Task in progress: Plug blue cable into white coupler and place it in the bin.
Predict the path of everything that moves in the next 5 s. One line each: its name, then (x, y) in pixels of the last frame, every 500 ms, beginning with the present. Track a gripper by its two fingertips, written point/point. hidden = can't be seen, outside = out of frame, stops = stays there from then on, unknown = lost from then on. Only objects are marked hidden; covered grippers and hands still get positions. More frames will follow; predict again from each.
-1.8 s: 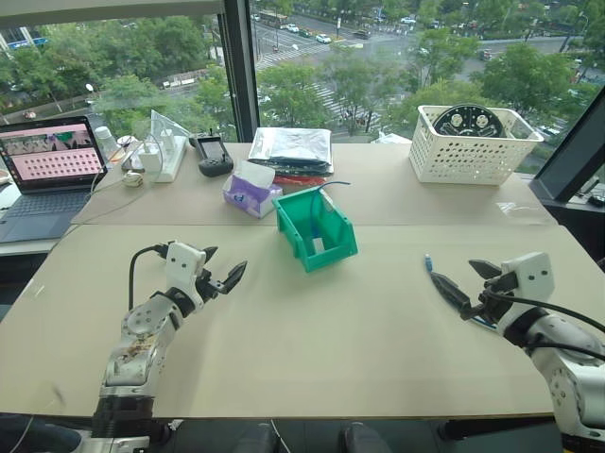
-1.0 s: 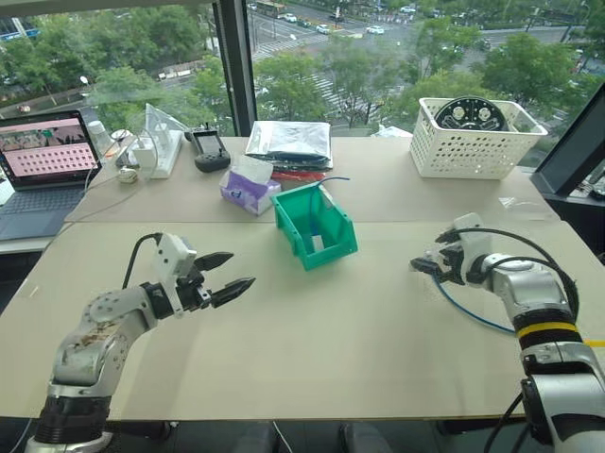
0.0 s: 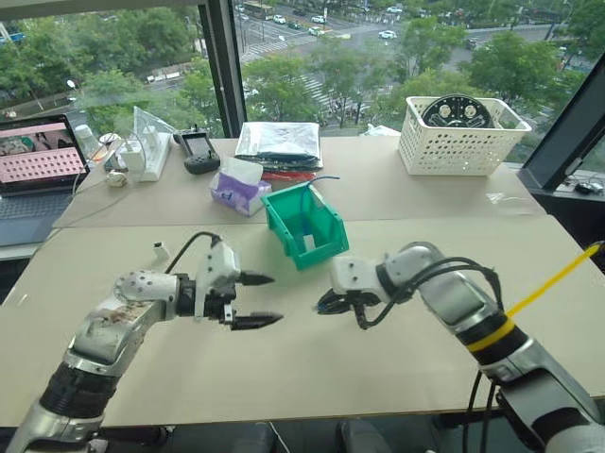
blue network cable: (365, 292) (362, 293) (361, 293) (364, 295) (381, 289) (394, 284) stops
white coupler: (161, 251) (169, 248) (172, 246) (174, 246) (172, 248) stops
left gripper: (275, 280)/(284, 316) (293, 288)/(300, 324) (309, 295)/(312, 327) (317, 305)/(319, 320) (340, 306)/(343, 311) (358, 302)/(361, 307) (362, 301)/(365, 306) stops
right gripper: (317, 311)/(319, 305) (336, 311)/(339, 281) (361, 311)/(372, 273) (369, 324)/(391, 303) (379, 310)/(392, 304) (382, 293)/(385, 289) (370, 291)/(374, 288) (358, 293)/(362, 290) (356, 295)/(360, 291) (357, 289)/(359, 285) (358, 284)/(361, 281)

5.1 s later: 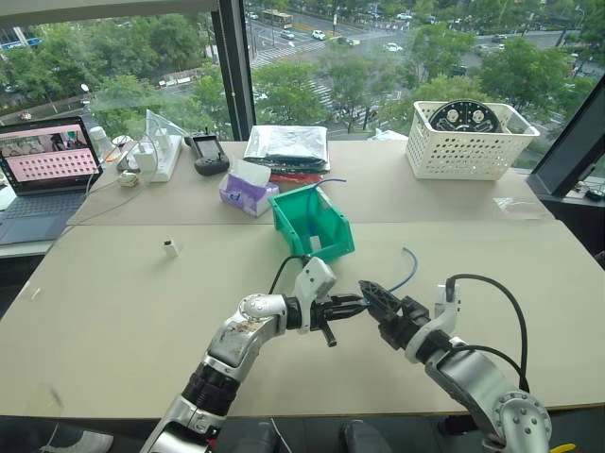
blue network cable: (398, 283) (400, 282) (416, 265) (437, 210) (400, 172) (341, 192) (323, 210) (330, 206) (359, 210) (374, 229) (370, 244)
white coupler: (170, 249) (170, 249) (170, 249) (171, 249) (177, 246) (180, 245) hidden hidden (321, 294) (341, 293) (345, 296)
green plastic bin: (311, 226) (311, 226) (311, 226) (313, 226) (319, 226) (322, 226) (322, 226) (326, 226) (318, 226) stops
left gripper: (365, 299)/(369, 305) (366, 300)/(370, 305) (353, 301)/(364, 317) (253, 286)/(273, 307) (170, 266)/(204, 269) (166, 246)/(196, 248) (180, 236)/(192, 237) (244, 246)/(253, 248) (331, 293)/(337, 303) (349, 292)/(355, 301) (353, 295)/(360, 302)
right gripper: (359, 283)/(362, 280) (369, 283)/(372, 279) (387, 272)/(389, 267) (410, 231)/(411, 226) (383, 216)/(382, 211) (343, 253)/(345, 249) (335, 269)/(337, 264) (341, 263)/(343, 260) (350, 250)/(352, 245) (356, 260)/(358, 255) (351, 272)/(352, 267)

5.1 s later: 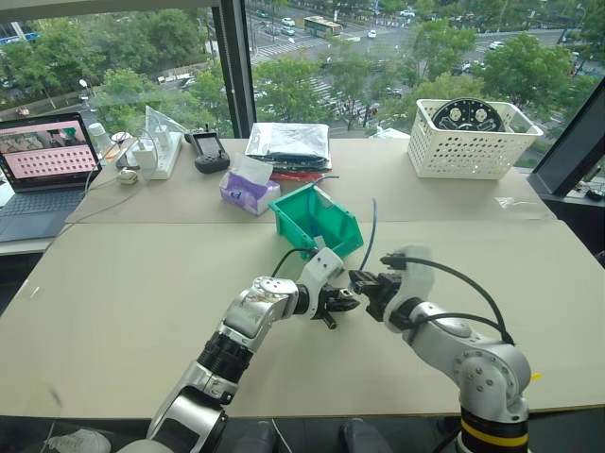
blue network cable: (369, 247) (366, 249) (371, 250) (368, 249) (358, 252) (354, 252) (351, 256) (344, 256) (346, 231) (338, 181) (321, 197)
white coupler: (345, 296) (345, 296) (343, 297) (343, 297) (347, 301) (351, 307) (349, 311) (346, 313) (343, 285) (335, 230) (328, 232)
left gripper: (354, 295)/(360, 303) (354, 295)/(360, 303) (352, 296)/(359, 304) (352, 296)/(359, 304) (355, 300)/(362, 307) (359, 305)/(365, 312) (357, 308)/(363, 316) (353, 310)/(360, 318) (326, 287)/(338, 299) (289, 260)/(310, 276) (266, 238)/(291, 255)
right gripper: (349, 275)/(351, 270) (346, 277)/(347, 273) (349, 277)/(350, 272) (346, 277)/(348, 272) (344, 284)/(346, 280) (345, 291)/(347, 286) (342, 294)/(344, 289) (337, 295)/(340, 290) (339, 262)/(342, 258) (331, 209)/(333, 205) (370, 204)/(390, 191)

